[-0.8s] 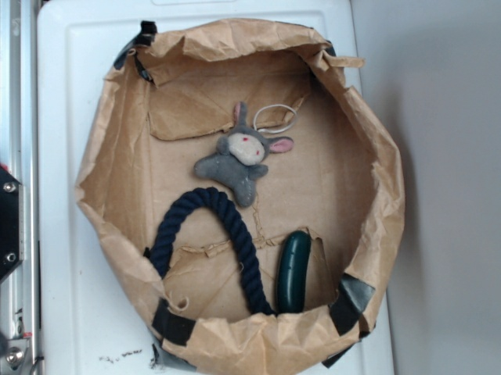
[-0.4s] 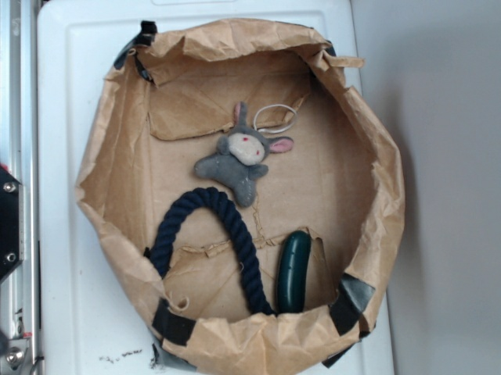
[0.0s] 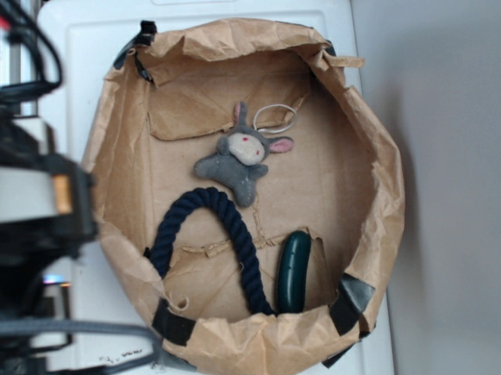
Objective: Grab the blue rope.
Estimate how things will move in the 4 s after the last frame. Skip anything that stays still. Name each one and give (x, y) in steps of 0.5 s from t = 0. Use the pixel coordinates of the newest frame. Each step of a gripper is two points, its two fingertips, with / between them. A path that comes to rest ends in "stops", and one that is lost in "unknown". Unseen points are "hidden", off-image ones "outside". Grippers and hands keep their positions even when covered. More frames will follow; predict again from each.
green toy cucumber: (294, 273) (294, 273) (294, 273) (294, 273) (294, 273) (294, 273) (290, 268) (286, 261) (281, 255)
black robot gripper: (51, 176)/(51, 230) (145, 171)/(144, 227) (240, 166)/(237, 224) (290, 161)/(277, 217) (269, 160)/(252, 210) (233, 176)/(214, 217) (218, 181)/(201, 216) (209, 181)/(196, 211) (199, 181)/(190, 205)

